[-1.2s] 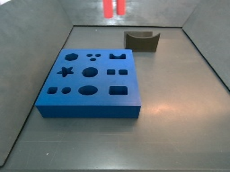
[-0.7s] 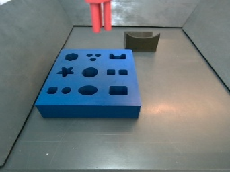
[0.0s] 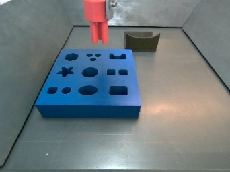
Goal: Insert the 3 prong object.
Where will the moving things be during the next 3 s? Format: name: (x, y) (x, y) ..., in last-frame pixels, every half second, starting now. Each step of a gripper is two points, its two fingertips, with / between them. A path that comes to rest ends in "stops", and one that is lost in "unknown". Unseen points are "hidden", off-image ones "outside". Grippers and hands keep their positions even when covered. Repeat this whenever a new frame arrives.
red three-prong peg: (97, 19) (96, 26) (94, 33) (92, 38) (92, 42) (94, 51) (93, 55)
robot gripper: (110, 19)/(87, 16) (104, 27)/(89, 23) (98, 35)/(90, 29) (92, 42)/(92, 35) (89, 46)/(94, 39) (91, 56)/(96, 48) (89, 60)/(96, 52)

